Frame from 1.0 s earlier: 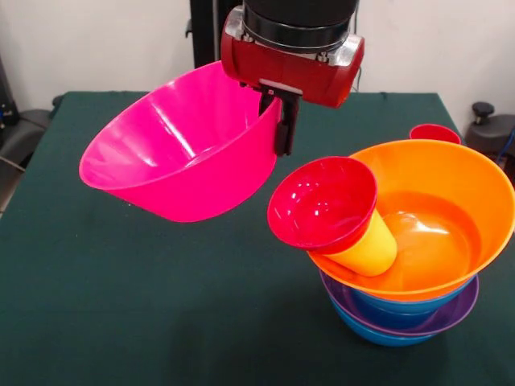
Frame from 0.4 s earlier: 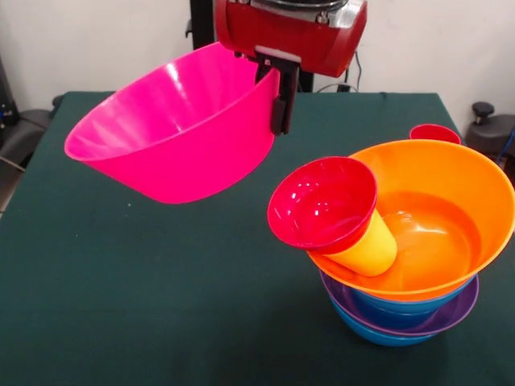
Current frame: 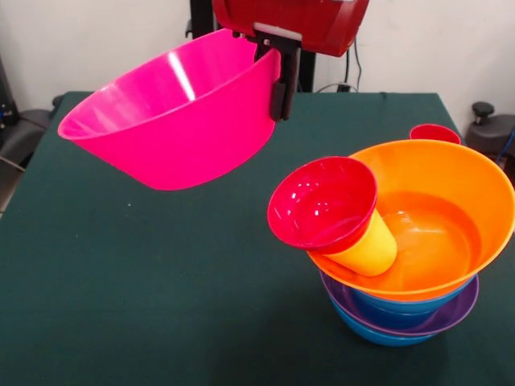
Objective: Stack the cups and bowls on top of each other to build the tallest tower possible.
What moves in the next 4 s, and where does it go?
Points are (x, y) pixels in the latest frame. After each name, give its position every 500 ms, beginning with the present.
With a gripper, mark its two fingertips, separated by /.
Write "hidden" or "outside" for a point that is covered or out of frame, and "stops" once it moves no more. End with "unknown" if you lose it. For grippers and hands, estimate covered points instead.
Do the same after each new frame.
large pink bowl: (179, 112) (175, 113) (187, 115) (222, 118) (290, 117) (365, 113) (406, 109) (429, 116) (442, 109)
gripper: (269, 116)/(269, 116) (267, 116)/(267, 116) (277, 118)/(277, 118) (301, 121)/(301, 121) (387, 117)/(387, 117) (466, 112)/(466, 112) (513, 109)/(513, 109) outside outside

